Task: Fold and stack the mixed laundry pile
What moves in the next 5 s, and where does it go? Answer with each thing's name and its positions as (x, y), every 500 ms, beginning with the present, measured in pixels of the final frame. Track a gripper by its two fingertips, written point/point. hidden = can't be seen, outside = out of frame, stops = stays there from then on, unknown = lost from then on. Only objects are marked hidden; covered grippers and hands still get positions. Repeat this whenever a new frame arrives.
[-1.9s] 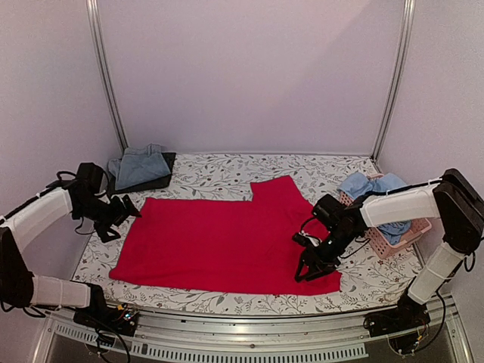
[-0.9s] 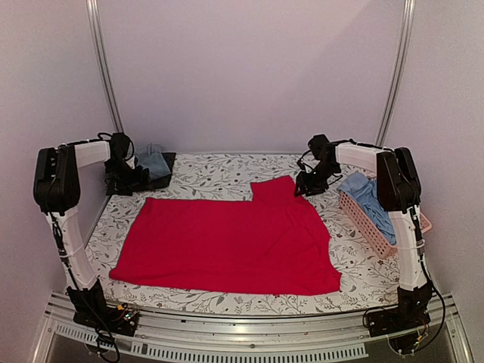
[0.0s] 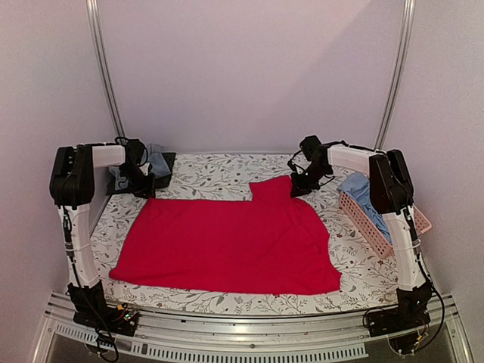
red t-shirt: (233, 243) (233, 240) (231, 242) (229, 245) (230, 253) stops
robot's left gripper: (149, 198)/(155, 197) (154, 194)/(154, 194) (148, 184)/(149, 184) (140, 203)/(140, 203) (131, 223)/(134, 222) (129, 208)/(143, 204) (162, 205)/(176, 203) (239, 191)/(248, 190) (261, 215)/(270, 216) (267, 218)/(270, 218) (267, 219)/(267, 219)
robot's right gripper: (293, 196)/(293, 196) (292, 193)/(292, 193) (298, 189)/(298, 189) (297, 213)/(298, 213) (306, 236)/(306, 236) (303, 218)/(313, 220) (297, 224)/(311, 226) (310, 207)/(323, 210) (307, 217)/(318, 220) (307, 216)/(312, 218) (306, 213)/(307, 213)

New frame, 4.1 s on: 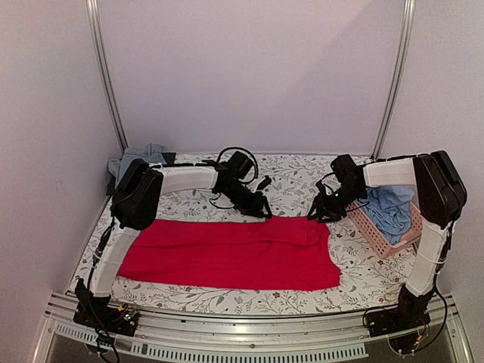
red t-shirt: (230, 254) (230, 254) (229, 254) (229, 254) (228, 255) (226, 247) (221, 233) (219, 227) stops
robot's left gripper: (263, 216)/(271, 217) (269, 218)/(270, 218) (263, 220)/(263, 220) (258, 247)/(258, 247) (231, 226)/(241, 231) (183, 229)/(196, 227) (161, 221)/(175, 217) (181, 228)/(188, 229) (194, 236)/(200, 237) (194, 243)/(195, 243) (185, 235)/(191, 236)
robot's right gripper: (308, 218)/(317, 221) (308, 216)/(311, 217) (305, 212)/(306, 212) (304, 247)/(304, 247) (301, 250)/(309, 252) (278, 256)/(288, 257) (266, 190)/(276, 191) (269, 200)/(279, 201) (271, 220)/(281, 222) (274, 222)/(284, 224) (275, 221)/(285, 223)

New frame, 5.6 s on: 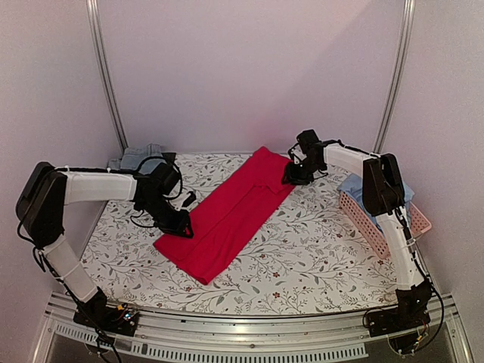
red t-shirt: (229, 215) (229, 215) (229, 215) (229, 215) (229, 215) (229, 215) (229, 215) (242, 226) (245, 227) stops
robot's left gripper: (186, 235)/(193, 236) (194, 258)/(200, 259) (193, 260)/(193, 260) (191, 257)/(197, 258) (196, 262)/(196, 262) (179, 256)/(189, 259) (178, 238)/(185, 241) (201, 268)/(204, 269) (205, 272)/(219, 276) (179, 291)/(189, 288) (184, 295)/(193, 292)
robot's right gripper: (282, 182)/(292, 183) (273, 185)/(283, 187) (268, 194)/(279, 196) (269, 196)/(279, 198) (270, 196)/(280, 198) (274, 197)/(284, 199) (264, 192)/(272, 194) (270, 191)/(277, 192) (269, 206)/(279, 207) (268, 282)/(282, 284) (265, 294)/(279, 298)

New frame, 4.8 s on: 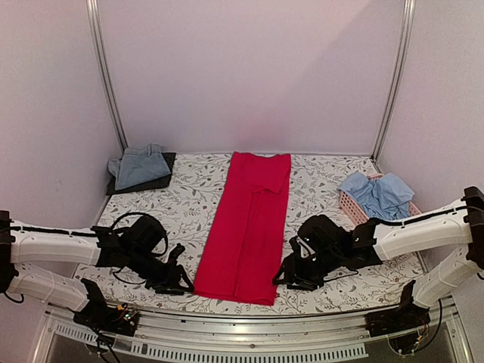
red t-shirt: (247, 228) (247, 228) (247, 227) (249, 218) (251, 208) (252, 204) stops
robot's left gripper: (184, 292)/(194, 290) (188, 292)/(196, 289) (193, 290)/(193, 290) (199, 269)/(199, 269) (213, 209)/(213, 209) (222, 194)/(222, 194) (214, 195)/(222, 189) (189, 234)/(196, 228) (194, 235)/(201, 230) (197, 236)/(204, 231) (203, 236)/(207, 233)
robot's right gripper: (272, 282)/(286, 287) (265, 297)/(278, 301) (264, 304)/(265, 304) (264, 286)/(264, 286) (274, 227)/(275, 227) (280, 204)/(280, 205) (279, 199)/(288, 206) (273, 243)/(284, 249) (267, 248)/(277, 253) (283, 242)/(294, 247) (273, 241)/(280, 245)

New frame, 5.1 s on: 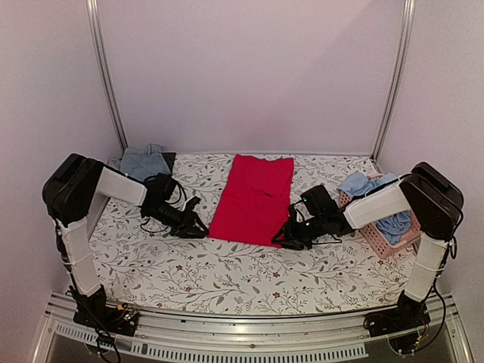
red t-shirt: (253, 202) (251, 206) (251, 227) (256, 217) (262, 208) (262, 215) (256, 245) (257, 240) (256, 235) (253, 231) (253, 241)
robot's left gripper: (204, 236)/(208, 233) (205, 244)/(205, 244) (194, 257)/(194, 257) (215, 207)/(215, 207) (234, 188)/(234, 188) (230, 210)/(230, 210) (216, 229)/(216, 229) (215, 215)/(215, 215) (216, 213)/(216, 212) (209, 217)/(213, 213) (210, 220)/(214, 215)
robot's right gripper: (273, 241)/(279, 245) (275, 250)/(275, 250) (274, 280)/(275, 280) (285, 226)/(285, 226) (294, 194)/(294, 195) (292, 216)/(292, 216) (291, 234)/(292, 234) (283, 217)/(284, 217) (281, 207)/(283, 209) (286, 189)/(293, 198) (279, 224)/(286, 230)

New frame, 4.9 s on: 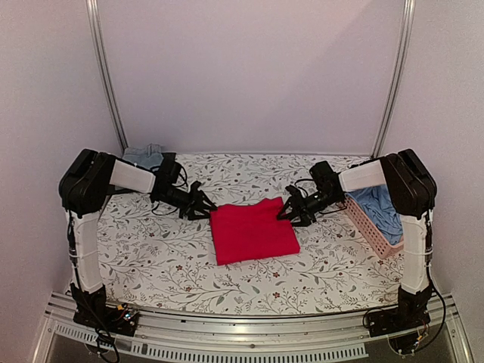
red t-shirt: (253, 231) (253, 269) (250, 275) (249, 278) (249, 277) (250, 275) (250, 272) stops
robot's left gripper: (209, 216)/(216, 209) (208, 250)/(212, 247) (214, 209)/(225, 214) (250, 237)/(254, 248) (257, 251)/(257, 252) (258, 243)/(258, 243) (257, 233)/(260, 239) (216, 222)/(222, 225) (208, 240)/(215, 240) (212, 241)/(214, 241) (210, 237)/(210, 237)
robot's right gripper: (279, 217)/(286, 224) (279, 260)/(286, 265) (290, 213)/(296, 219) (269, 219)/(271, 222) (255, 235)/(256, 236) (254, 247)/(254, 247) (254, 238)/(258, 243) (285, 197)/(291, 202) (285, 237)/(294, 238) (286, 242)/(290, 242) (287, 235)/(287, 235)

